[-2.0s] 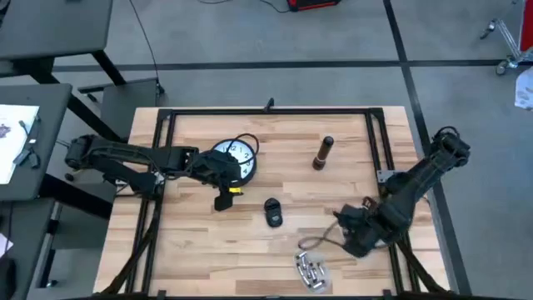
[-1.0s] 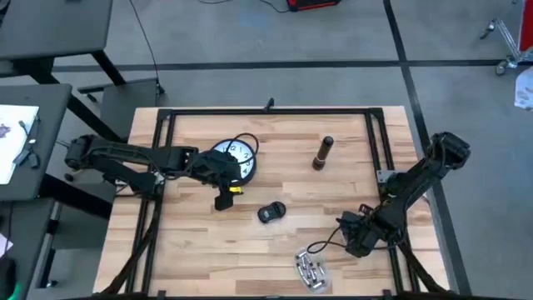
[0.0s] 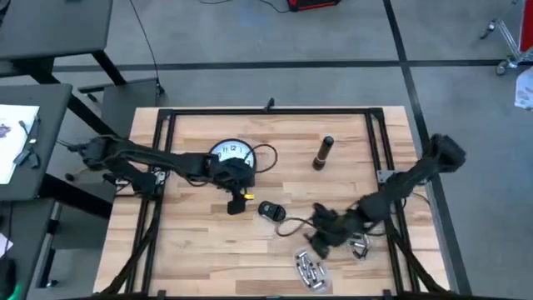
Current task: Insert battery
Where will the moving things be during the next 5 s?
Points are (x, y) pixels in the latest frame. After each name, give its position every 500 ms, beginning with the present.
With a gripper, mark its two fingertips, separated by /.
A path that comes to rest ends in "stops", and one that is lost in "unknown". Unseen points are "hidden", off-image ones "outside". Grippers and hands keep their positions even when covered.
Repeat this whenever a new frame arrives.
left gripper: (245, 188)/(247, 181) (257, 195)/(259, 187) (257, 201)/(261, 193) (256, 201)/(260, 190) (255, 201)/(260, 188) (254, 201)/(260, 187) (253, 204)/(260, 189) (255, 207)/(263, 191) (261, 211)/(267, 195) stops
right gripper: (313, 233)/(310, 219) (279, 223)/(277, 211) (274, 219)/(272, 207) (274, 214)/(272, 202) (274, 208)/(271, 197) (273, 203)/(269, 193) (266, 204)/(261, 194) (263, 204)/(256, 194) stops

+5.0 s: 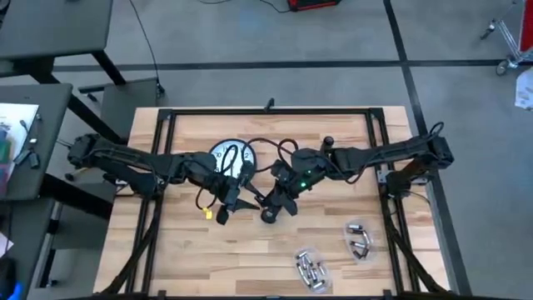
left gripper: (261, 209)/(266, 198) (262, 208)/(265, 204) (262, 184)/(263, 180) (268, 177)/(268, 173) (270, 175)/(270, 172) (262, 184)/(263, 180) (254, 192)/(256, 188) (250, 201)/(252, 196) (256, 202)/(258, 197) (260, 205)/(262, 200) (261, 205)/(263, 200)
right gripper: (263, 205)/(257, 195) (264, 206)/(260, 201) (271, 174)/(272, 166) (255, 176)/(255, 166) (252, 172)/(253, 168) (259, 185)/(259, 180) (265, 198)/(264, 192) (271, 208)/(269, 201) stops

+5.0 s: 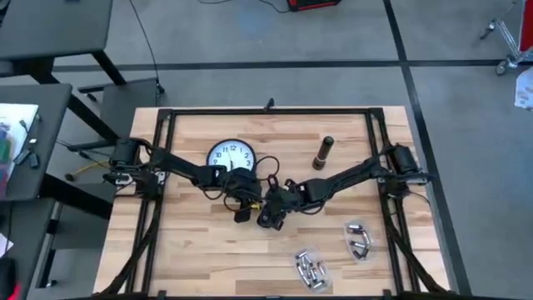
left gripper: (261, 205)/(263, 200) (261, 205)/(263, 200) (256, 201)/(258, 196) (256, 202)/(259, 194) (260, 207)/(264, 198) (263, 212)/(267, 203) (263, 214)/(267, 204) (263, 214)/(268, 204) (263, 214)/(268, 205) (263, 217)/(268, 207) (263, 219)/(268, 209)
right gripper: (268, 211)/(266, 204) (271, 212)/(269, 205) (293, 219)/(292, 215) (284, 220)/(283, 216) (277, 222)/(276, 217) (276, 222)/(275, 218) (278, 219)/(277, 214) (280, 218)/(279, 214) (280, 219)/(279, 214) (277, 218)/(276, 214) (271, 221)/(270, 216)

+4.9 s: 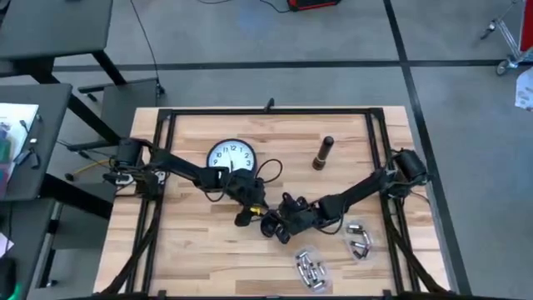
black computer mouse: (271, 223) (268, 224) (265, 226) (264, 231) (256, 235) (253, 235) (251, 235) (250, 236) (254, 233) (256, 233) (260, 264)
left gripper: (263, 218)/(269, 208) (261, 221)/(266, 211) (258, 224)/(264, 214) (256, 228)/(263, 217) (260, 224)/(267, 212) (245, 218)/(251, 208) (225, 213)/(229, 203) (234, 241)/(240, 227) (248, 241)/(254, 226) (247, 241)/(254, 227) (248, 230)/(254, 216)
right gripper: (272, 221)/(271, 216) (270, 223)/(269, 218) (268, 226)/(268, 221) (268, 229)/(267, 224) (264, 231)/(262, 226) (260, 229)/(260, 225) (256, 226)/(259, 223) (260, 238)/(263, 234) (255, 238)/(257, 232) (246, 238)/(249, 232) (254, 254)/(257, 250)

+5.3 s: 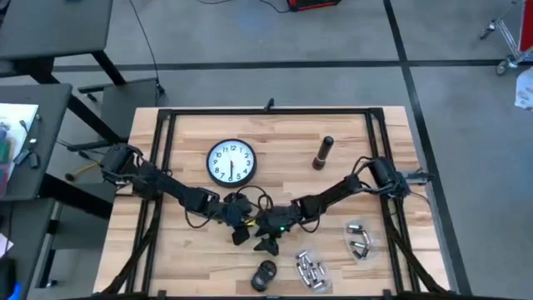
black computer mouse: (264, 276) (263, 283) (266, 279) (264, 278) (261, 279) (258, 277) (254, 276) (253, 274) (253, 272) (253, 269) (253, 236)
left gripper: (248, 230)/(254, 217) (227, 232)/(233, 219) (226, 251)/(233, 238) (225, 258)/(232, 245) (224, 259)/(232, 245) (225, 259)/(232, 246) (225, 260)/(233, 246) (226, 260)/(234, 246) (227, 259)/(235, 246) (228, 258)/(236, 245) (226, 237)/(232, 224)
right gripper: (253, 249)/(257, 245) (269, 249)/(273, 245) (265, 266)/(265, 259) (261, 279)/(259, 266) (258, 285)/(257, 268) (255, 285)/(255, 267) (253, 285)/(253, 267) (252, 283)/(253, 265) (252, 280)/(253, 263) (252, 277)/(253, 261) (251, 245)/(253, 228)

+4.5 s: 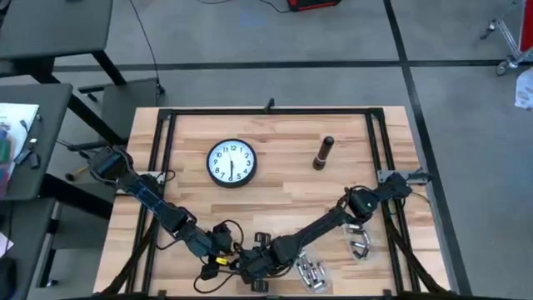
black computer mouse: (253, 269) (253, 236) (253, 214) (254, 209) (253, 205) (263, 201) (281, 197) stops
left gripper: (228, 258)/(236, 245) (226, 237)/(232, 224) (223, 225)/(228, 211) (219, 224)/(225, 210) (203, 212)/(210, 199) (196, 203)/(202, 190) (198, 201)/(204, 187) (216, 193)/(221, 184) (234, 186)/(237, 180) (220, 181)/(225, 175) (207, 177)/(212, 171)
right gripper: (252, 277)/(253, 261) (251, 245)/(253, 228) (252, 232)/(254, 212) (255, 246)/(257, 221) (247, 229)/(250, 204) (252, 212)/(254, 188) (270, 208)/(272, 184) (291, 218)/(289, 197) (311, 228)/(306, 209) (302, 208)/(301, 189) (293, 188)/(297, 169)

